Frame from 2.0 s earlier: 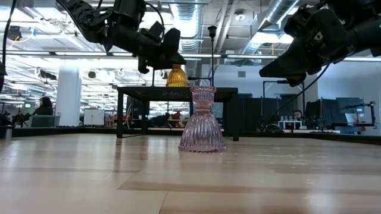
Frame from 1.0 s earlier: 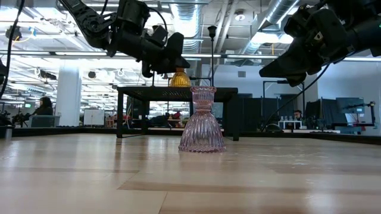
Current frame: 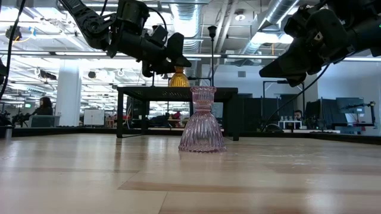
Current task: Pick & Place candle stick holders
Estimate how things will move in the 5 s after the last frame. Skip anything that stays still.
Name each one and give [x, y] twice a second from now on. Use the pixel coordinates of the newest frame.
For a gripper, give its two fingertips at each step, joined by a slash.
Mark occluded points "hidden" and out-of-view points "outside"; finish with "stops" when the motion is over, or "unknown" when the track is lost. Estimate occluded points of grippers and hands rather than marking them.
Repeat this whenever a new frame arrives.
robot's left gripper: [181, 70]/[190, 66] [180, 52]/[189, 44] [187, 43]/[190, 36] [180, 58]/[181, 58] [176, 77]/[176, 77] [180, 80]/[180, 80] [181, 84]/[181, 84] [181, 82]/[181, 82] [184, 45]/[184, 45] [149, 34]/[149, 34] [122, 39]/[122, 39]

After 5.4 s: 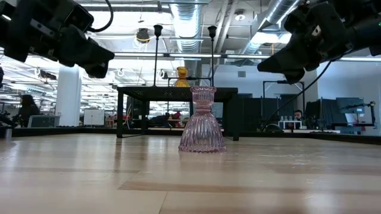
pink glass candlestick holder: [202, 120] [202, 120] [202, 120] [202, 120] [202, 120] [202, 120] [202, 119] [202, 118] [201, 117] [204, 86] [207, 55]
robot's left gripper: [112, 55]/[112, 55] [111, 58]/[110, 58] [111, 58]/[110, 58] [111, 58]/[111, 58] [109, 63]/[108, 63] stops
robot's right gripper: [258, 68]/[258, 68] [257, 66]/[257, 66] [265, 58]/[265, 58] [233, 72]/[233, 73] [220, 97]/[218, 104] [195, 112]/[198, 118] [193, 109]/[197, 115] [193, 109]/[195, 113] [193, 109]/[195, 112] [191, 87]/[192, 92] [202, 41]/[204, 46]

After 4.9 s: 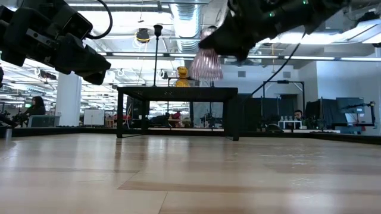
pink glass candlestick holder: [207, 55] [206, 55] [206, 66] [209, 74] stops
robot's left gripper: [108, 66]/[108, 66] [108, 66]/[108, 66] [108, 66]/[108, 65] [108, 66]/[108, 65] [108, 66]/[108, 65] [108, 66]/[108, 65] [108, 66]/[108, 65] [108, 66]/[108, 65] [108, 66]/[108, 65] [108, 66]/[108, 65] [68, 53]/[67, 53]
robot's right gripper: [200, 47]/[202, 52] [201, 40]/[204, 44] [199, 62]/[204, 65] [204, 71]/[208, 73] [203, 72]/[209, 74] [205, 50]/[213, 55] [233, 12]/[237, 22] outside [264, 4]/[263, 5] [280, 25]/[280, 25] [284, 29]/[284, 30]

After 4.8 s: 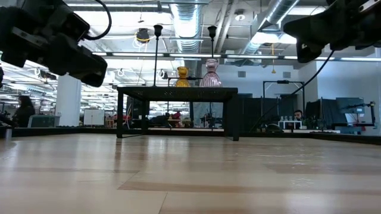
clear greenish glass candlestick holder: hidden hidden hidden hidden hidden hidden hidden [144, 116] [188, 118] [191, 118] [192, 118]
robot's left gripper: [101, 67]/[100, 66] [19, 58]/[18, 57] outside outside outside outside outside [135, 116]/[135, 116] [170, 103]/[170, 103] [166, 104]/[166, 103] [152, 108]/[151, 108]
robot's right gripper: [285, 29]/[284, 29] [281, 32]/[281, 32] [280, 32]/[280, 32] [280, 26]/[280, 26] [280, 18]/[280, 18] [280, 18]/[280, 18] [280, 18]/[280, 18] [280, 17]/[280, 17] [282, 16]/[282, 16] [266, 56]/[266, 56] [223, 85]/[223, 85]

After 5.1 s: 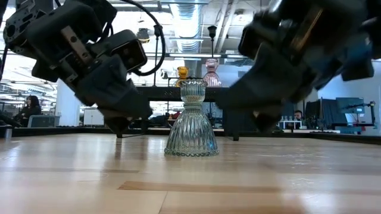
clear greenish glass candlestick holder: [192, 118] [183, 119] [173, 120] [170, 120] stops
robot's left gripper: [149, 110]/[148, 110] [136, 123]/[136, 123] [130, 122]/[130, 122] [126, 123]/[126, 123] [127, 97]/[126, 97] [138, 99]/[138, 99] [141, 101]/[141, 101] stops
robot's right gripper: [220, 101]/[220, 101] [177, 115]/[177, 115] [165, 109]/[165, 109] [175, 89]/[175, 89] [206, 57]/[206, 57] [238, 37]/[238, 37] [253, 32]/[253, 32] [272, 18]/[272, 18] [280, 21]/[280, 21] [281, 43]/[281, 43] [289, 40]/[289, 40]

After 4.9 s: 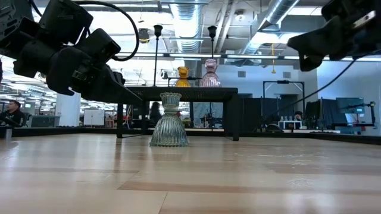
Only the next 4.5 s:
clear greenish glass candlestick holder: [170, 120] [170, 120] [170, 120] [170, 120] [170, 120] [170, 120] [174, 120] [178, 121] stops
robot's left gripper: [140, 102]/[140, 102] [142, 103]/[141, 103] [145, 104]/[143, 102] [147, 101]/[143, 96] [149, 100]/[145, 94] [150, 101]/[148, 93] [167, 121]/[168, 119] [183, 107]/[187, 103] [191, 121]/[195, 118] [191, 121]/[196, 117]

